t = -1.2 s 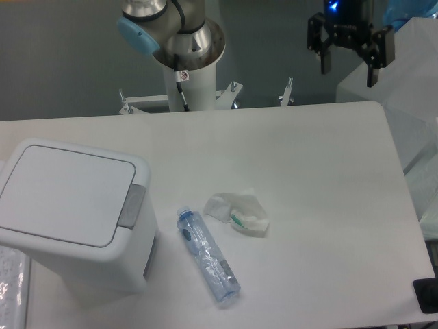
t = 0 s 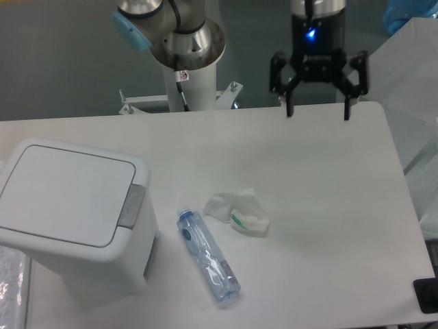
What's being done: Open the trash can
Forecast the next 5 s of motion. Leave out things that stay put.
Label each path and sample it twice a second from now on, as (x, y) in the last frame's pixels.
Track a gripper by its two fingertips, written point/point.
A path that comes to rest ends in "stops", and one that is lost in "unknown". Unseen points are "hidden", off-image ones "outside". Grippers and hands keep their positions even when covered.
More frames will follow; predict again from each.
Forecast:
white trash can lid: (66, 195) (66, 195) (66, 195) (66, 195) (66, 195) (66, 195) (66, 195) (66, 195) (32, 174) (8, 160) (7, 159)
gripper: (344, 117)/(292, 114) (290, 164)/(235, 166) (236, 187)/(182, 189) (213, 194)/(158, 193) (202, 202)/(148, 200) (191, 207)/(137, 204) (191, 210)/(138, 207) (192, 211)/(139, 209) (192, 213)/(140, 211) (194, 212)/(139, 209) (248, 201)/(187, 202)

